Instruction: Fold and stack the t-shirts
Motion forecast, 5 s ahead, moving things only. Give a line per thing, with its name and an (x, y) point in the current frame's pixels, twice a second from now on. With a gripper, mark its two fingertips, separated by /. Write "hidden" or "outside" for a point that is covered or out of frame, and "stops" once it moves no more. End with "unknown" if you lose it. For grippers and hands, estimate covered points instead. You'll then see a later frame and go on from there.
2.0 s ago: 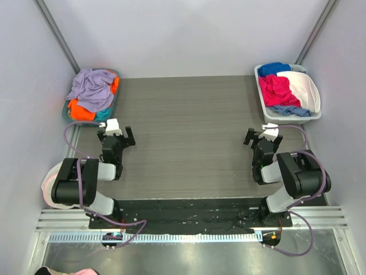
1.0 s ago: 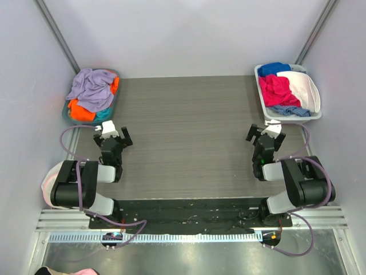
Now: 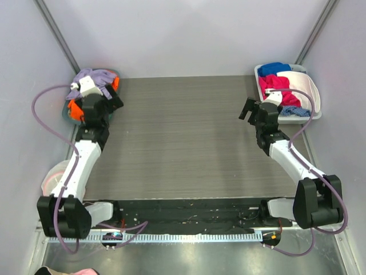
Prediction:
lavender t-shirt: (93, 89) (93, 89) (93, 89) (93, 89) (93, 89) (100, 87) (135, 90) (176, 120) (173, 134) (170, 140) (169, 141)
robot's left gripper: (96, 104)/(116, 95) (82, 95)/(101, 85) (87, 100)/(105, 92) (83, 98)/(100, 90) (95, 97)/(96, 97) (104, 86)/(105, 86) (119, 72)/(121, 72) (176, 107)/(177, 107) (153, 134)/(154, 134) (149, 153)/(150, 153) (147, 156)/(148, 156)
robot's right gripper: (245, 109)/(264, 114) (222, 120)/(243, 122) (227, 128)/(248, 130) (225, 132)/(246, 134) (224, 134)/(245, 136) (224, 135)/(244, 137) (225, 134)/(245, 137) (231, 129)/(252, 134) (228, 132)/(248, 137) (212, 140)/(231, 143) (202, 136)/(214, 139)

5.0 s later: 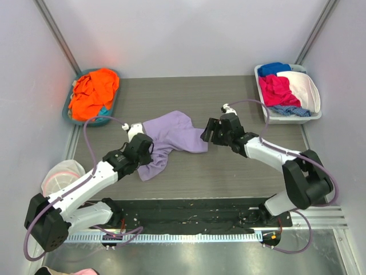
lavender t-shirt: (169, 141) (168, 142) (180, 121) (191, 113) (192, 111) (197, 128) (200, 145) (201, 148) stops
robot's left gripper: (147, 156)/(148, 156) (145, 156)/(146, 156) (145, 142)/(146, 142) (145, 114)/(147, 114) (139, 103)/(140, 103) (148, 116)/(149, 116) (146, 143)/(166, 148) (142, 153)/(162, 155) (143, 157)/(160, 156) (143, 156)/(149, 154) (150, 157)/(155, 156)
robot's right gripper: (202, 136)/(214, 139) (201, 135)/(204, 136) (211, 108)/(211, 108) (245, 87)/(245, 87) (259, 77)/(259, 77) (266, 78)/(266, 78) (252, 102)/(252, 102) (251, 104)/(251, 104) (248, 106)/(248, 106) stops

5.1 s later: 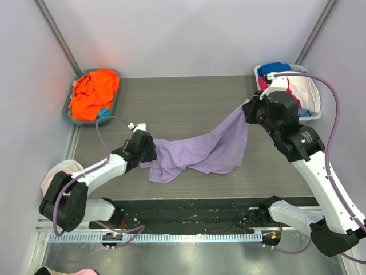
robot's left gripper: (151, 155)/(156, 154) (151, 152)/(155, 151) (151, 156)/(156, 155) (155, 156)/(155, 156) (143, 126)/(143, 126) (138, 144)/(138, 144) (136, 169)/(136, 168) (132, 169)/(138, 166) (132, 164)/(141, 159) (135, 163)/(143, 159) (133, 170)/(142, 166)
robot's right gripper: (245, 106)/(245, 106) (245, 106)/(245, 106) (245, 106)/(245, 106) (245, 106)/(245, 106) (246, 106)/(246, 106) (253, 109)/(253, 109) (266, 115)/(266, 115) (265, 116)/(265, 116) (261, 118)/(261, 118) (258, 117)/(258, 117) (256, 118)/(256, 118)

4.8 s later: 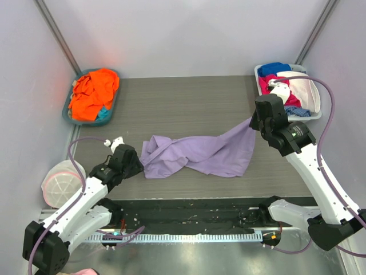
lavender t-shirt: (201, 152) (201, 152) (200, 152) (200, 152) (200, 152) (200, 152) (200, 152) (200, 152) (198, 148) (194, 134) (197, 123)
robot's left gripper: (134, 170)/(142, 165) (134, 172)/(142, 167) (135, 168)/(145, 163) (135, 168)/(143, 162) (138, 168)/(144, 162) (139, 169)/(144, 164) (140, 169)/(145, 165) (143, 166)/(144, 165) (137, 143)/(137, 143) (120, 112)/(121, 112) (98, 90)/(98, 90)
robot's right gripper: (257, 118)/(257, 118) (255, 118)/(255, 118) (253, 119)/(253, 119) (252, 119)/(252, 119) (251, 119)/(251, 119) (250, 119)/(250, 119) (250, 120)/(250, 120) (250, 121)/(250, 121) (250, 121)/(250, 121) (275, 98)/(275, 98) (317, 70)/(317, 70)

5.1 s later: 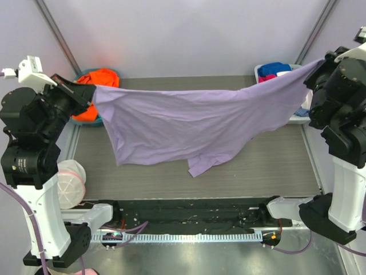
lavender t-shirt: (197, 121) (203, 114) (204, 97) (207, 113) (199, 145) (195, 159) (194, 155) (193, 152) (192, 151) stops
robot's left gripper: (94, 84)/(94, 84) (105, 62)/(105, 62) (102, 72)/(103, 72) (40, 98)/(41, 98) (128, 74)/(128, 74) (136, 96)/(136, 96) (136, 87)/(136, 87) (121, 77)/(137, 70) (124, 96)/(142, 88) (141, 112)/(159, 108) (157, 122)/(174, 121)
robot's right gripper: (324, 62)/(324, 62) (288, 29)/(288, 29) (283, 33)/(283, 33) outside (256, 56)/(256, 56) (247, 87)/(247, 87) (245, 77)/(245, 77) (239, 68)/(254, 73) (226, 82)/(243, 84) (217, 115)/(233, 115) (217, 123)/(233, 123)

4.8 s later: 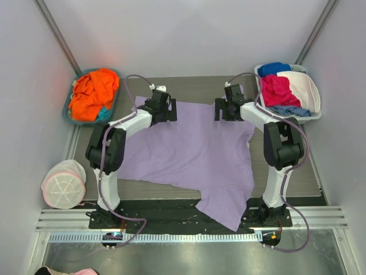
lavender t-shirt: (192, 151) (192, 146) (191, 133) (191, 128) stops
robot's left gripper: (156, 118)/(173, 117) (158, 118)/(175, 118) (153, 107)/(168, 106) (151, 102)/(168, 101) (130, 104)/(150, 99) (125, 147)/(143, 140) (123, 158)/(141, 150) (123, 158)/(141, 150) (123, 158)/(141, 151) (121, 161)/(139, 153) (115, 167)/(128, 158)
robot's right gripper: (217, 119)/(234, 120) (216, 116)/(232, 117) (215, 99)/(230, 100) (213, 98)/(228, 98) (230, 96)/(248, 99) (238, 146)/(253, 154) (238, 170)/(252, 179) (234, 181)/(247, 189) (234, 183)/(241, 187) (236, 185)/(236, 185) (233, 184)/(233, 184)

